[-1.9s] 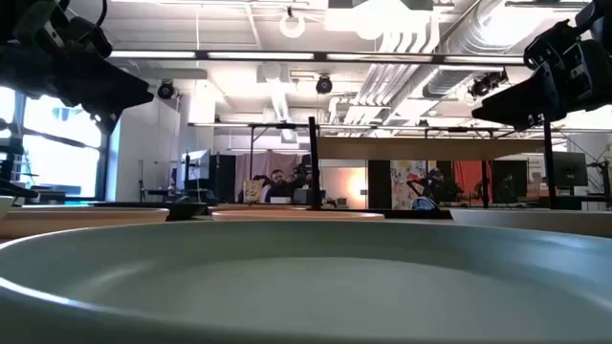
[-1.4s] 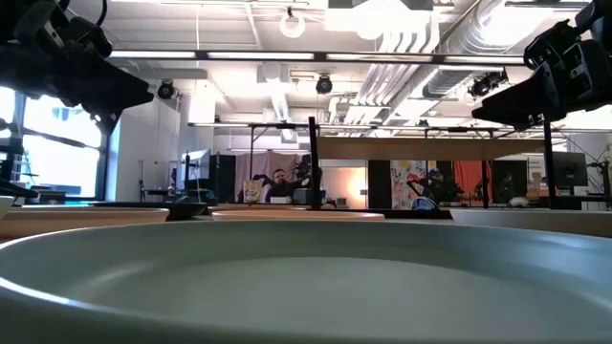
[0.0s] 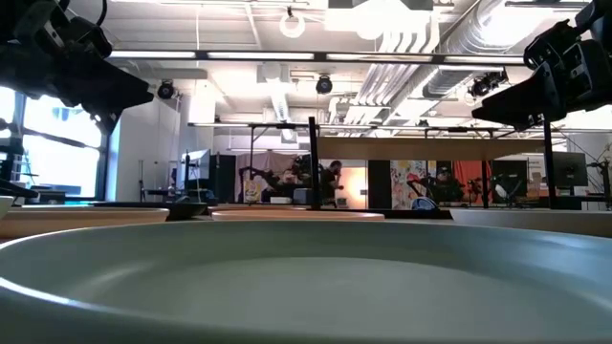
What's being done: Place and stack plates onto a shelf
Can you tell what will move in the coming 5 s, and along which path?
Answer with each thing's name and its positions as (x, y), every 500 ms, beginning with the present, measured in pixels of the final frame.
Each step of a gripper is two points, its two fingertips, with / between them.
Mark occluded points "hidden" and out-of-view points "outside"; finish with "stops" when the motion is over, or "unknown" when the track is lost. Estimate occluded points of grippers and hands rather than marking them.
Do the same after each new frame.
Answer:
robot's left gripper: (153, 99)/(149, 91) (157, 98)/(155, 91) (159, 103)/(159, 94) (160, 104)/(161, 94) (161, 104)/(161, 95) (163, 59)/(163, 49) outside (169, 30)/(170, 21) (169, 46)/(170, 37) (167, 52)/(168, 43) (166, 56)/(167, 48)
robot's right gripper: (483, 106)/(473, 115) (483, 106)/(473, 115) (482, 106)/(473, 114) (479, 86)/(472, 106) (471, 89)/(469, 108) (478, 21)/(472, 45) outside outside/(447, 26) (449, 64)/(470, 85) (474, 123)/(502, 136) (504, 197)/(531, 198)

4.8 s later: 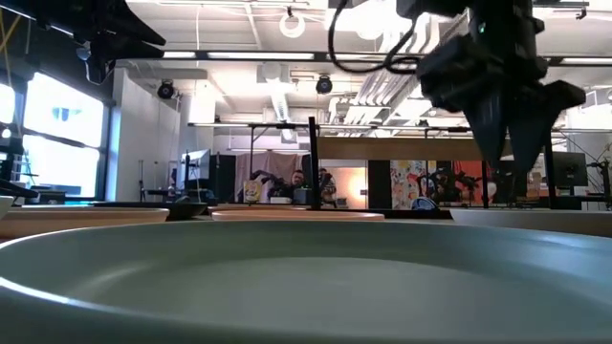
white plate: (543, 224) (543, 224) (544, 224) (549, 224) (539, 199) (507, 118) (460, 101) (414, 83) (429, 96) (459, 116) (466, 124)
robot's right gripper: (494, 169)/(522, 175) (501, 216)/(527, 215) (503, 234)/(523, 230) (513, 231)/(514, 231) (500, 183)/(500, 183) (452, 73)/(452, 73) (400, 18)/(400, 18) (387, 51)/(387, 51) (428, 83)/(428, 83) (454, 109)/(454, 109) (455, 117)/(455, 117)

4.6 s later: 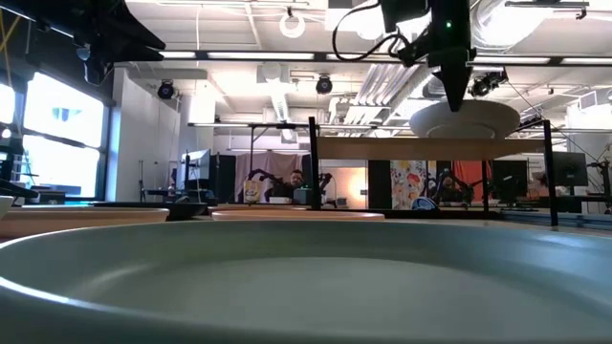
robot's left gripper: (165, 60)/(167, 51) (165, 60)/(167, 51) (165, 60)/(167, 51) (165, 56)/(166, 47) (174, 32)/(174, 22) (169, 102)/(172, 99) (167, 155)/(171, 155) (156, 186)/(160, 188) (153, 203)/(156, 205) (153, 215)/(156, 218) (153, 213)/(154, 214)
robot's right gripper: (455, 112)/(455, 112) (455, 117)/(455, 117) (453, 118)/(453, 118) (442, 106)/(444, 107) (395, 46)/(399, 52) (382, 8)/(385, 16) stops

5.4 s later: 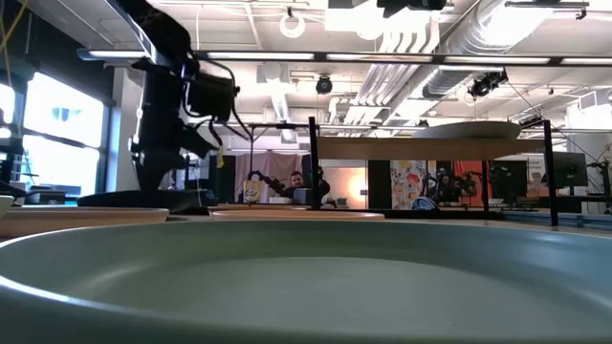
black plate: (139, 203) (144, 164) (169, 133) (211, 73) (224, 71) (232, 80) (243, 68) (253, 57) (255, 53) (253, 55) (279, 56)
robot's left gripper: (148, 200)/(148, 200) (138, 156)/(138, 156) (123, 127)/(123, 127) (162, 70)/(161, 70) (163, 77)/(162, 77) (171, 83)/(171, 83) (184, 74)/(184, 75) (198, 65)/(198, 65) (200, 64)/(198, 65) (203, 68)/(195, 75) (200, 67)/(188, 78)
robot's right gripper: (381, 10)/(385, 17) (381, 10)/(385, 17) (374, 20)/(378, 27) (354, 41)/(359, 48) (336, 40)/(341, 47) (331, 51)/(336, 56) (308, 49)/(314, 54) (307, 54)/(313, 59) (309, 55)/(309, 56) (309, 55)/(309, 56) (317, 61)/(317, 61)

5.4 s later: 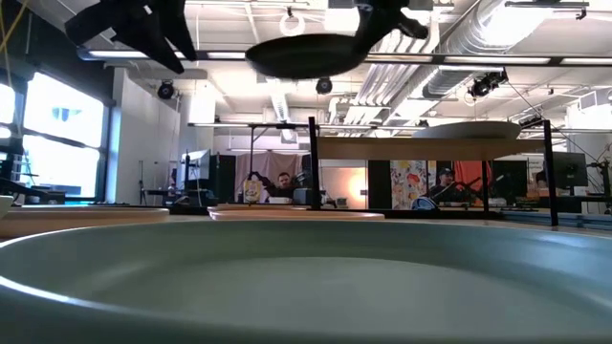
black plate: (306, 56) (375, 46) (420, 54) (450, 86) (465, 104) (465, 114) (464, 118) (463, 118) (462, 123) stops
robot's left gripper: (196, 59)/(185, 70) (195, 60)/(188, 69) (188, 73)/(183, 82) (185, 84)/(182, 93) (183, 89)/(181, 98) (181, 92)/(180, 101) (180, 92)/(179, 101) (180, 93)/(179, 102) (179, 97)/(177, 105) (168, 110)/(167, 115) (134, 118)/(134, 117)
robot's right gripper: (357, 56)/(358, 56) (421, 40)/(421, 40) (465, 48)/(465, 48) (497, 80)/(497, 80) (514, 101)/(514, 101) (505, 114)/(505, 114) (502, 115)/(507, 117) (500, 109)/(509, 113) (503, 101)/(512, 105) (471, 81)/(478, 87) (454, 51)/(460, 61)

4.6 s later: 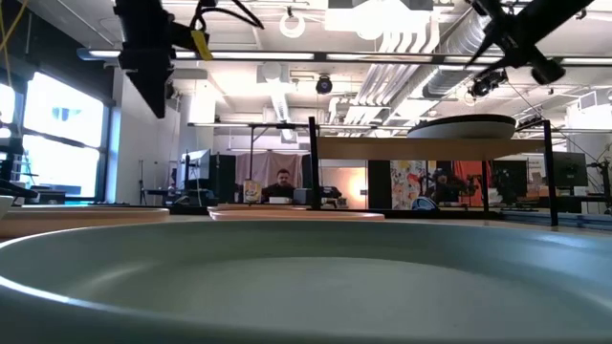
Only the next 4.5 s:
robot's left gripper: (163, 113)/(162, 117) (130, 117)/(129, 114) (89, 99)/(80, 90) (42, 60)/(13, 37) outside outside outside outside (0, 208)/outside outside
robot's right gripper: (463, 70)/(469, 77) (449, 48)/(454, 58) (429, 33)/(435, 46) (433, 25)/(438, 42) (462, 20)/(466, 40) (466, 17)/(469, 38) (467, 17)/(469, 38) (466, 16)/(468, 37) stops

